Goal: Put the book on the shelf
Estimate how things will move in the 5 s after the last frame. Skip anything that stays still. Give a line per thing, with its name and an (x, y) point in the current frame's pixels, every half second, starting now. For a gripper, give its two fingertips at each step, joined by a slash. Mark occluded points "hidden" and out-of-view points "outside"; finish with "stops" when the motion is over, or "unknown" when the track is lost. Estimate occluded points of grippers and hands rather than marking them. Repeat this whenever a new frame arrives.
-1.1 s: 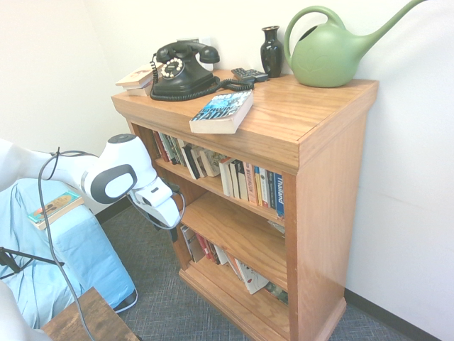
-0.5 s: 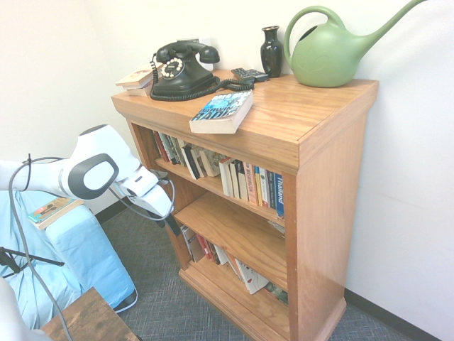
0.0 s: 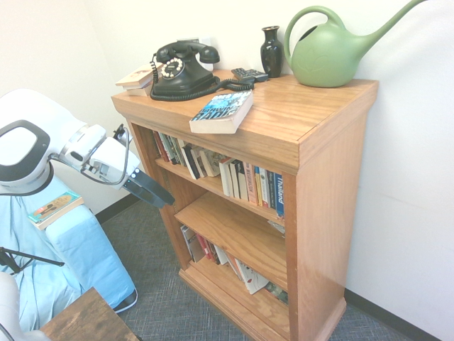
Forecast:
blue paperback book: (223, 112) (223, 112) (223, 112) (223, 112) (223, 112) (223, 112) (224, 112) (224, 110) (176, 95) (137, 126) (148, 169)
gripper: (173, 197)/(164, 202) (194, 142)/(189, 167) (200, 115)/(198, 145) (221, 113)/(217, 142) (228, 110)/(224, 140) (229, 108)/(225, 138) (230, 115)/(228, 131) (229, 117)/(228, 127) (183, 108)/(182, 113) (125, 153)/(123, 153) (135, 202)/(133, 201)

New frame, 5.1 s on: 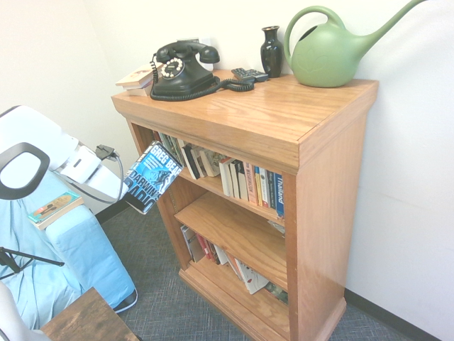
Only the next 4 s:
blue paperback book: (152, 177) (164, 176) (176, 175) (189, 175) (192, 169) (199, 169) (205, 168) (210, 166) (211, 164)
gripper: (143, 205)/(140, 203) (176, 213)/(173, 211) (185, 214)/(181, 213) (184, 198)/(181, 197) (185, 190)/(183, 189) (193, 193)/(190, 191) (201, 186)/(198, 185) (207, 183)/(204, 182) (207, 181)/(204, 180)

